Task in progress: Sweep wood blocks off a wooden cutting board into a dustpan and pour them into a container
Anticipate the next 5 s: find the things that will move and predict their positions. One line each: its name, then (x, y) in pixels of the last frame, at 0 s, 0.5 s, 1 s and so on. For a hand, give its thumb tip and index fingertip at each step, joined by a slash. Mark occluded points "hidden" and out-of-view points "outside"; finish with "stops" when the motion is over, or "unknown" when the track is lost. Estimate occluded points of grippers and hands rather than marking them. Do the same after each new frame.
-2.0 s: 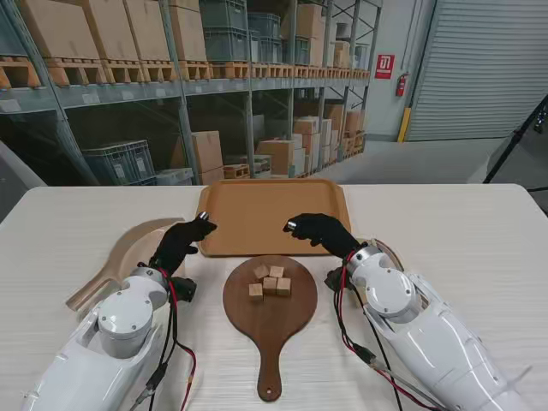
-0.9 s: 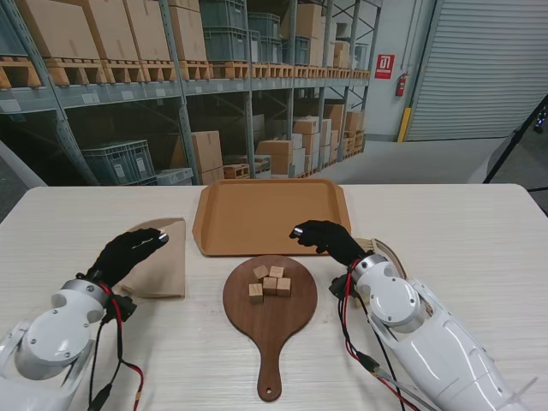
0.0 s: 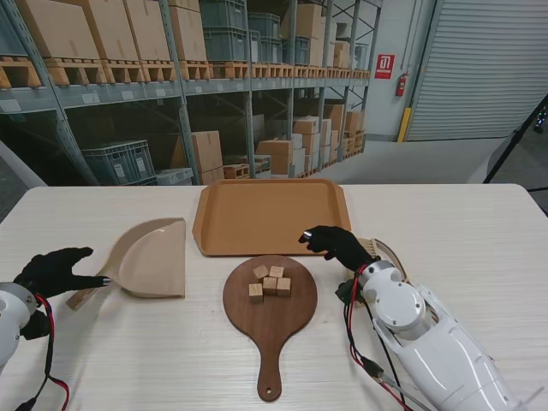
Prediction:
beige dustpan: (143, 262) (143, 262) (143, 262) (142, 262) (141, 263) (131, 280) (139, 284) (144, 284) (146, 283) (147, 286) (138, 290)
left robot hand: (109, 281)/(92, 251) (104, 286)/(83, 263) (106, 290)/(87, 274) (103, 290)/(87, 280) (104, 294)/(86, 283) (95, 320)/(76, 309) (97, 309)/(79, 299) (106, 309)/(91, 293) (113, 309)/(98, 289) (109, 303)/(98, 286) (102, 304)/(88, 288)
right robot hand: (305, 234)/(300, 241) (305, 234)/(300, 242) (303, 237)/(298, 244) (303, 239)/(298, 247) (304, 241)/(299, 250) (303, 242)/(298, 252) stops

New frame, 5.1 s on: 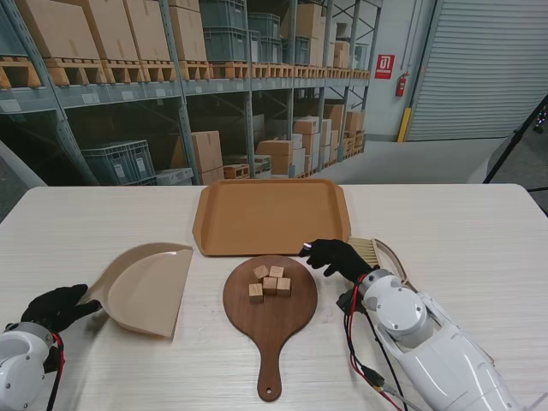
beige dustpan: (136, 290) (134, 286) (160, 299) (170, 310) (179, 309) stops
left robot hand: (100, 305)/(86, 289) (98, 310)/(80, 294) (121, 321)/(104, 304) (133, 329)/(117, 313) (142, 326)/(128, 310) stops
right robot hand: (304, 245)/(300, 255) (311, 244)/(307, 253) (330, 237)/(325, 245) (346, 236)/(342, 243) (367, 235)/(372, 233) (400, 240)/(410, 233) (416, 275)/(428, 260) (424, 290)/(432, 275) (429, 302)/(433, 287) (434, 313)/(434, 300) (438, 313)/(440, 297)

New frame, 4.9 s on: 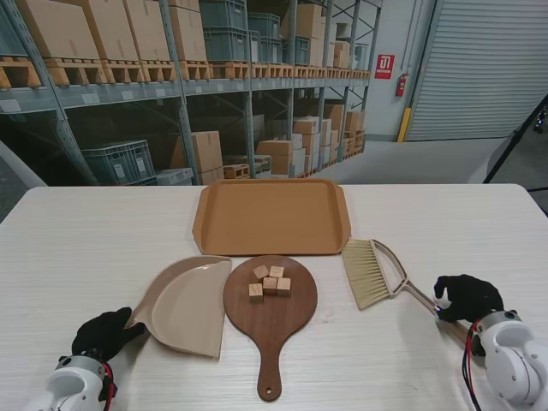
hand brush with wooden handle: (397, 291) (397, 291) (397, 291) (397, 291) (396, 289) (399, 292) (405, 290) (406, 288) (403, 290) (397, 308) (395, 316)
right robot hand: (437, 312)/(438, 296) (442, 321)/(446, 302) (442, 327)/(449, 309) (445, 328)/(447, 309) (443, 325)/(444, 306) (444, 326)/(448, 308) (446, 328)/(455, 311) (444, 327)/(454, 310) (446, 326)/(452, 308) (451, 330)/(453, 312) (456, 334)/(456, 311)

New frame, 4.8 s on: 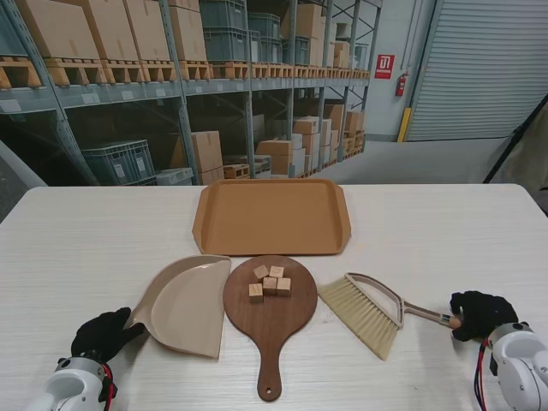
hand brush with wooden handle: (395, 316) (395, 316) (395, 316) (395, 316) (395, 315) (394, 314) (394, 312) (399, 307) (400, 301) (397, 297) (393, 287)
right robot hand: (455, 334)/(455, 312) (459, 335)/(460, 311) (463, 335)/(463, 308) (463, 335)/(463, 308) (460, 338)/(459, 313) (461, 336)/(455, 312) (460, 336)/(454, 313) (464, 335)/(460, 312) (466, 327)/(460, 304) (465, 320)/(460, 296) (462, 314)/(459, 290)

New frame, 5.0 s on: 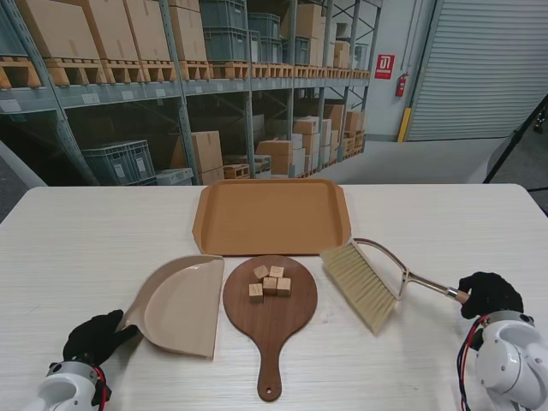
beige dustpan: (173, 308) (172, 309) (173, 310) (177, 312) (180, 314) (181, 315) stops
hand brush with wooden handle: (396, 288) (369, 281) (350, 278) (336, 279) (319, 279) (311, 279) (310, 282) (295, 287) (259, 302) (254, 305) (286, 286)
small wood block: (261, 272) (261, 272) (261, 272) (256, 275) (244, 279) (237, 282) (236, 282) (223, 290) (193, 302) stops
small wood block: (277, 273) (277, 273) (277, 273) (271, 275) (258, 279) (251, 281) (251, 281) (238, 289) (201, 314) (189, 320) (187, 321)
small wood block: (256, 292) (256, 292) (256, 292) (251, 293) (240, 298) (232, 301) (232, 301) (212, 311) (183, 315) (175, 317) (174, 317)
small wood block: (270, 285) (270, 285) (270, 285) (265, 288) (253, 293) (245, 295) (245, 295) (230, 305) (192, 328) (180, 335) (177, 336)
small wood block: (283, 286) (283, 286) (283, 286) (279, 288) (267, 293) (259, 295) (259, 295) (245, 304) (212, 330) (200, 334) (197, 335)
left robot hand: (136, 329)/(122, 313) (135, 329)/(121, 313) (137, 330)/(123, 313) (141, 330)/(127, 314) (143, 333)/(130, 315) (144, 334)/(131, 316) stops
right robot hand: (464, 314)/(462, 290) (437, 309)/(435, 285) (415, 305)/(414, 281) (397, 303)/(396, 280) (378, 303)/(376, 280) (369, 302)/(367, 279) (366, 307)/(365, 284) (350, 312)/(348, 289) (326, 317)/(319, 293) (324, 318)/(317, 294) (350, 308)/(346, 284)

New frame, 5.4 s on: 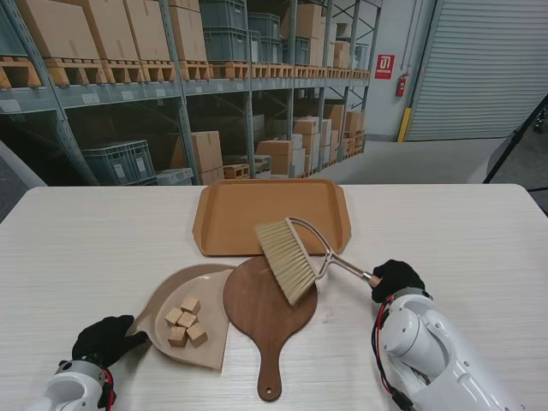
hand brush with wooden handle: (318, 268) (383, 253) (414, 265) (419, 271) (421, 273) (421, 271) (417, 270) stops
right robot hand: (374, 298)/(375, 274) (431, 283)/(438, 262) (455, 298)/(466, 277) (458, 304)/(469, 286) (460, 307)/(473, 288) (459, 309)/(473, 286) (455, 307)/(469, 285) (451, 305)/(465, 285) (432, 284)/(442, 271) (375, 257)/(383, 247) (345, 237)/(353, 225)

